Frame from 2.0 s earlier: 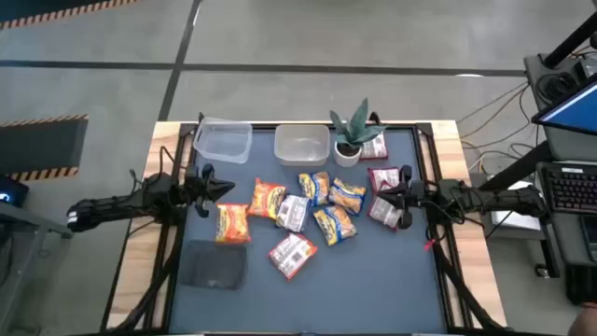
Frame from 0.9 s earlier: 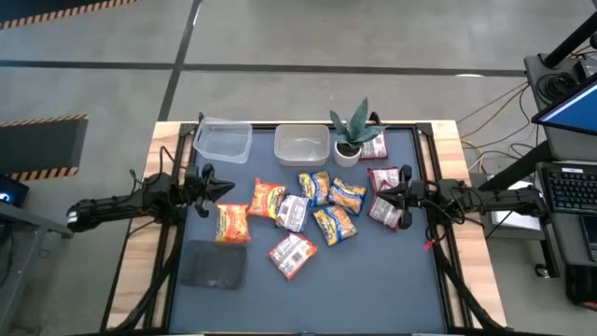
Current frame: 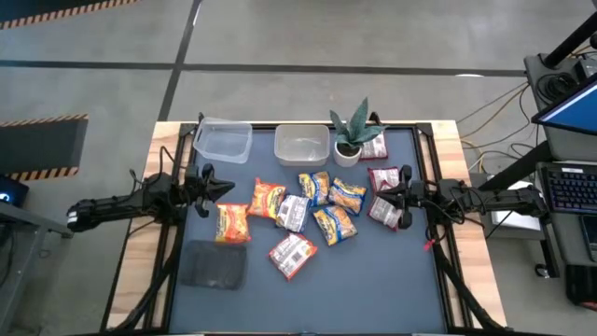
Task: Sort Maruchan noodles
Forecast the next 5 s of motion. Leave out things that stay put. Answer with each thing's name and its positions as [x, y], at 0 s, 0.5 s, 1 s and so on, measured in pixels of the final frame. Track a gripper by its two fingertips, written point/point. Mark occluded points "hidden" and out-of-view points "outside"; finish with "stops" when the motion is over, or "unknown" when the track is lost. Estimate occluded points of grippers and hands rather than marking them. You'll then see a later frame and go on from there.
robot's left gripper: [235, 185]/[235, 185] [235, 185]/[235, 185] [235, 185]/[235, 185] [235, 185]/[235, 185] [234, 180]/[234, 180] [222, 171]/[222, 171] [253, 166]/[253, 166] [287, 186]/[287, 186] [284, 210]/[284, 210] [284, 225]/[284, 225] [297, 218]/[299, 220]
robot's right gripper: [373, 197]/[373, 197] [373, 197]/[373, 197] [373, 197]/[373, 197] [373, 197]/[373, 197] [373, 196]/[373, 196] [386, 174]/[386, 174] [386, 162]/[386, 161] [389, 158]/[389, 158] stops

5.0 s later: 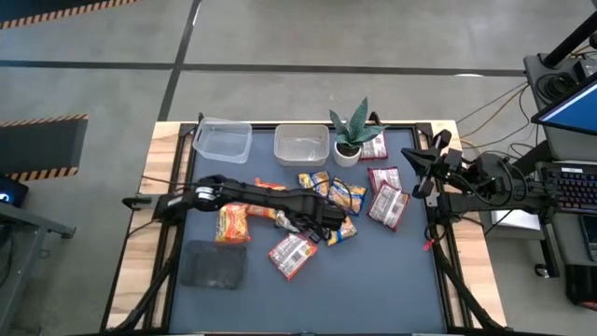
robot's left gripper: [297, 218]/[299, 220] [298, 210]/[307, 217] [299, 212]/[308, 218] [296, 210]/[307, 218] [298, 211]/[305, 216] [305, 210]/[305, 210] [318, 220]/[318, 220] [305, 214]/[314, 222] [301, 209]/[315, 222] [294, 207]/[307, 218] [291, 206]/[302, 215]

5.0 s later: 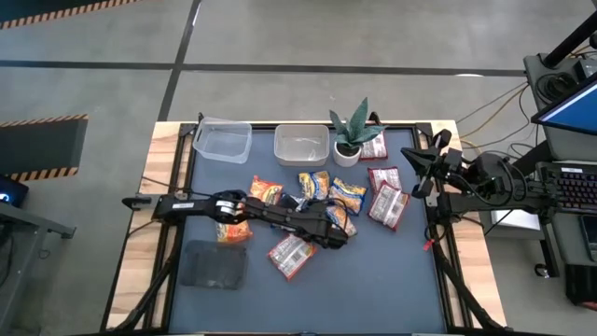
blue noodle packet with white label: [290, 212] [292, 201] [294, 190] [290, 179] [280, 166] [269, 154] [255, 143] [241, 132] [231, 128] [227, 132] [222, 136]
robot's left gripper: [291, 206]/[302, 215] [297, 210]/[299, 212] [305, 202]/[306, 204] [297, 177]/[299, 180] [290, 171]/[291, 173] [270, 154]/[271, 156] [246, 116]/[247, 116] [231, 116]/[233, 116] [232, 127]/[234, 127] [230, 136]/[231, 136] [222, 139]/[225, 139]
robot's right gripper: [389, 154]/[389, 154] [389, 154]/[389, 154] [388, 154]/[388, 154] [389, 154]/[389, 154] [389, 154]/[389, 154] [385, 157]/[385, 157] [378, 148]/[378, 148] [381, 142]/[381, 142] stops

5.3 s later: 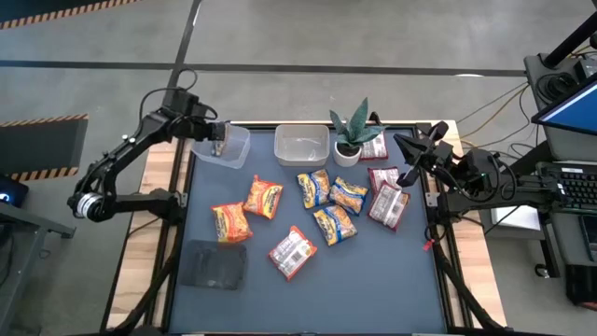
robot's left gripper: [216, 133]/[220, 134] [215, 129]/[218, 129] [212, 119]/[216, 119] [227, 135]/[230, 136] [213, 137]/[226, 140] [220, 136]/[236, 140] [221, 142]/[236, 146] [224, 144]/[235, 147] [225, 141]/[228, 142] [224, 137]/[227, 139] [226, 143]/[228, 145]

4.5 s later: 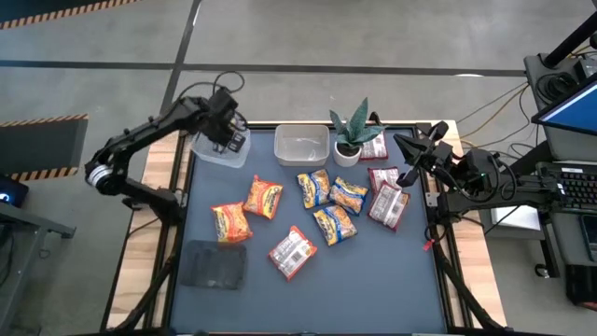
blue noodle packet with white label: [225, 140] [225, 141] [229, 142] [234, 143] stops
maroon noodle packet: [389, 205] [389, 205] [389, 205] [389, 205] [389, 205] [389, 205] [389, 205] [389, 205] [389, 206] [383, 208] [352, 213]
blue and yellow noodle packet: [335, 225] [335, 225] [335, 225] [335, 225] [335, 225] [335, 225] [335, 225] [335, 225] [335, 225] [335, 225] [322, 231]
robot's left gripper: [224, 137]/[227, 139] [226, 143]/[228, 145] [230, 142]/[232, 144] [231, 141]/[237, 145] [235, 145]/[245, 151] [251, 137]/[258, 145] [279, 167]/[281, 181] [281, 169]/[283, 182] [285, 171]/[287, 184] [292, 172]/[295, 184] [292, 172]/[294, 184]
robot's right gripper: [382, 140]/[382, 140] [382, 140]/[382, 140] [382, 140]/[382, 140] [382, 140]/[383, 140] [382, 140]/[382, 140] [383, 140]/[383, 140] [381, 140]/[381, 140] [365, 156]/[365, 156] [370, 199]/[370, 199] [404, 205]/[404, 205] [352, 209]/[352, 209]

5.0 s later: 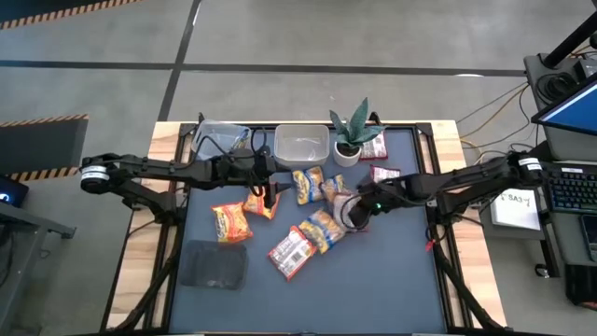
maroon noodle packet: [352, 213] [349, 214] [349, 214] [349, 214] [349, 214] [348, 214] [347, 212] [346, 210] [343, 204] [327, 172] [303, 145]
robot's left gripper: [292, 172]/[294, 184] [300, 188]/[301, 201] [320, 196]/[320, 208] [336, 212]/[336, 215] [336, 220]/[336, 220] [334, 219]/[334, 219] [334, 217]/[334, 217] [335, 215]/[335, 215] [314, 205]/[314, 205] [273, 190]/[273, 190] [261, 180]/[261, 180]
robot's right gripper: [352, 209]/[352, 209] [362, 216]/[362, 216] [362, 219]/[370, 213] [356, 221]/[365, 211] [354, 216]/[361, 206] [349, 215]/[355, 204] [344, 219]/[348, 212] [345, 217]/[346, 213] [341, 208]/[343, 203] [327, 179]/[331, 173] [299, 148]/[305, 143]

